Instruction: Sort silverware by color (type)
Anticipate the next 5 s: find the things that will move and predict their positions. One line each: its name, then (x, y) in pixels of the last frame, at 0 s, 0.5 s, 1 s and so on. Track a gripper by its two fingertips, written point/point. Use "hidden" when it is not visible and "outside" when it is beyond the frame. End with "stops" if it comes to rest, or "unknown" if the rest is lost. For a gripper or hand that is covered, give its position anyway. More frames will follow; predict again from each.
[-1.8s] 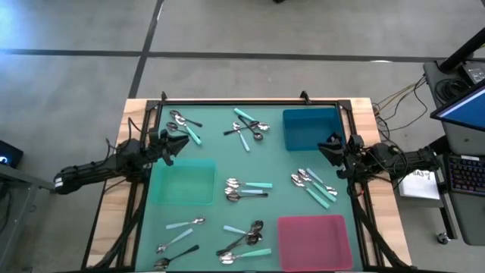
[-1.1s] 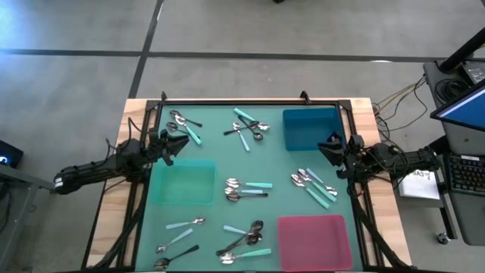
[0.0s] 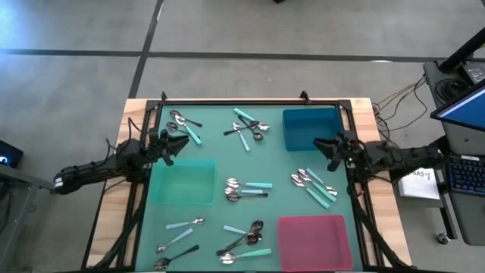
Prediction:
robot's right gripper: (309, 144)/(310, 142) (305, 142)/(307, 140) (288, 142)/(291, 140) (265, 142)/(268, 140) (247, 144)/(250, 141) (240, 140)/(247, 137) (243, 143)/(249, 140) (244, 145)/(249, 143) stops

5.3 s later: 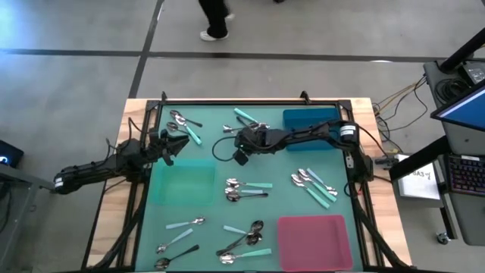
light blue-handled spoon: (237, 136) (227, 130) (214, 125) (205, 130) (205, 137) (207, 136) (207, 144) (207, 166) (195, 177) (177, 173) (173, 174)
robot's left gripper: (189, 137)/(189, 140) (187, 133)/(187, 135) (195, 137)/(196, 140) (198, 133)/(198, 136) (208, 130)/(208, 133) (210, 133)/(210, 133) (211, 134)/(211, 134) (214, 162)/(214, 162) (200, 183)/(200, 183) (181, 167)/(181, 167) (175, 173)/(176, 175)
robot's right gripper: (244, 144)/(245, 143) (238, 136)/(239, 135) (226, 134)/(227, 133) (219, 137)/(220, 135) (218, 141)/(218, 139) (217, 139)/(217, 137) (228, 139)/(231, 129) (253, 145)/(258, 137) (255, 168)/(259, 160) (256, 169)/(259, 161) (257, 175)/(260, 167)

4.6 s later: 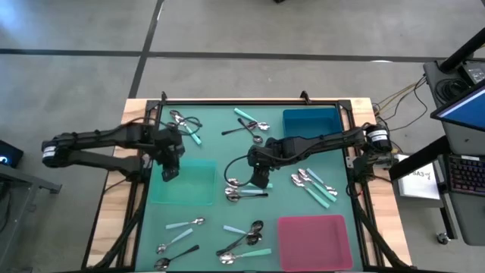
mint green-handled spoon: (249, 184) (249, 184) (249, 184) (249, 184) (250, 181) (262, 159) (289, 131) (308, 131) (309, 136) stops
robot's left gripper: (178, 168)/(178, 169) (176, 173)/(177, 176) (182, 174)/(184, 179) (183, 174)/(184, 178) (186, 173)/(187, 178) (189, 172)/(190, 177) (198, 169)/(200, 174) (210, 173)/(211, 178) (220, 166)/(220, 172) (219, 169)/(220, 175) (215, 171)/(215, 177)
robot's right gripper: (256, 170)/(259, 162) (257, 176)/(260, 168) (257, 183)/(259, 175) (256, 189)/(258, 181) (257, 185)/(258, 183) (265, 163)/(265, 161) (298, 130)/(299, 128) (315, 133)/(318, 129) (304, 130)/(310, 124) (263, 141)/(269, 135) (250, 137)/(255, 132)

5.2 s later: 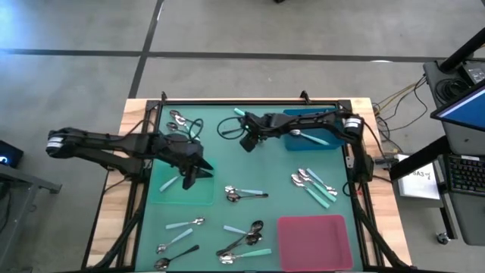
black spoon: (251, 132) hidden hidden (256, 177) (276, 198) (300, 216) (305, 238) (304, 244) stops
robot's left gripper: (212, 170)/(212, 175) (207, 166)/(206, 171) (206, 166)/(206, 172) (207, 162)/(208, 168) (209, 163)/(210, 169) (201, 157)/(203, 163) (201, 158)/(203, 163) (222, 177)/(222, 183) (237, 187)/(236, 193) (241, 186)/(241, 192) (238, 188)/(238, 190)
robot's right gripper: (250, 136)/(256, 131) (248, 136)/(252, 133) (252, 140)/(252, 140) (257, 156)/(257, 156) (282, 206)/(282, 206) (309, 227)/(309, 227) (309, 230)/(313, 225) stops

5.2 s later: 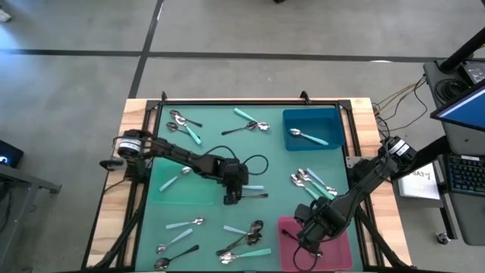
light blue-handled spoon: (245, 187) (241, 177) (196, 171) (188, 190) (191, 190) stops
black spoon: (246, 197) (246, 197) (246, 197) (246, 197) (246, 197) (246, 197) (251, 196) (270, 211) (293, 231) (306, 243) hidden
robot's left gripper: (239, 187)/(239, 187) (236, 176)/(236, 176) (190, 173)/(190, 173) (181, 177)/(182, 182) (186, 173)/(187, 180) (186, 174)/(187, 180) (186, 174)/(187, 181) (188, 168)/(190, 174) (193, 174)/(194, 181) (195, 195)/(195, 202) (176, 228)/(176, 236)
robot's right gripper: (310, 233)/(314, 225) (306, 228)/(310, 221) (292, 213)/(296, 207) (265, 203)/(267, 197) (252, 203)/(253, 197) (249, 198)/(250, 193) (252, 196)/(252, 196) (272, 200)/(272, 200) (304, 240)/(304, 240) (314, 242)/(315, 237) (314, 242)/(316, 234)

